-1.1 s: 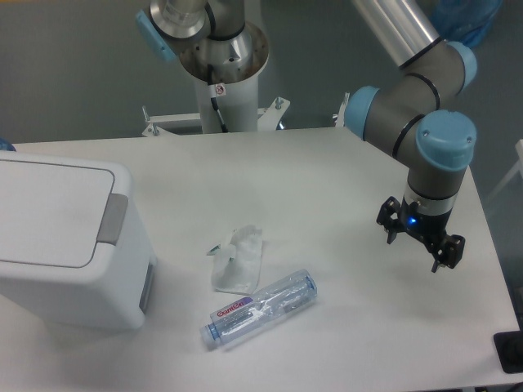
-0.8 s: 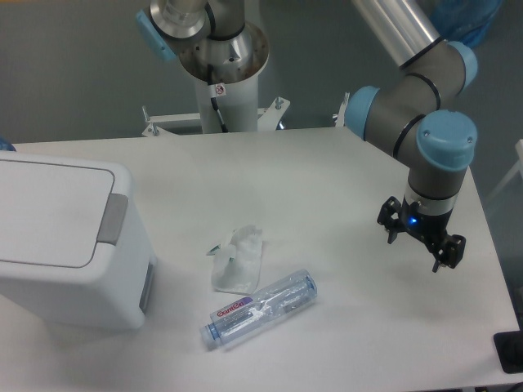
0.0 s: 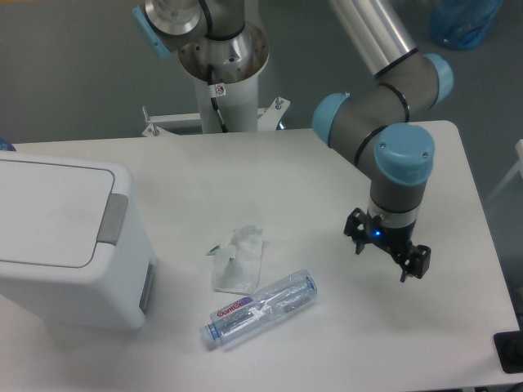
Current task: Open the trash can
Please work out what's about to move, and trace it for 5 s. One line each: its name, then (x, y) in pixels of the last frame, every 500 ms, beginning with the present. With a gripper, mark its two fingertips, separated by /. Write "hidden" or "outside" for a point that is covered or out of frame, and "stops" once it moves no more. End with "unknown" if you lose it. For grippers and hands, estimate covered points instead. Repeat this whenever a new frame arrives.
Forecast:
gripper: (407, 278)/(366, 251) (383, 291)/(333, 276) (383, 310)/(327, 306) (333, 303)/(271, 296) (247, 256)/(184, 241) (201, 251)/(139, 232) (176, 246)/(117, 226) (172, 242)/(112, 221) (173, 244)/(114, 224) (172, 244)/(113, 224) (205, 248)/(142, 229)

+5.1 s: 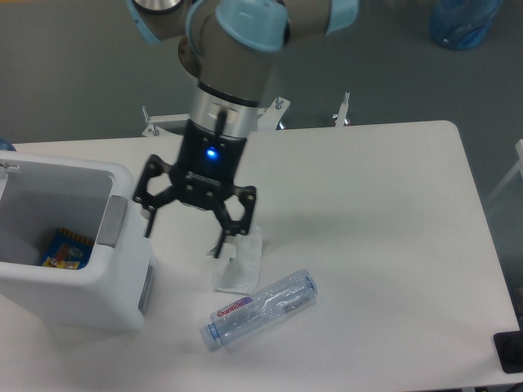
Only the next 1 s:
gripper: (214, 250)/(151, 232) (324, 273)/(264, 259) (405, 293)/(347, 280)

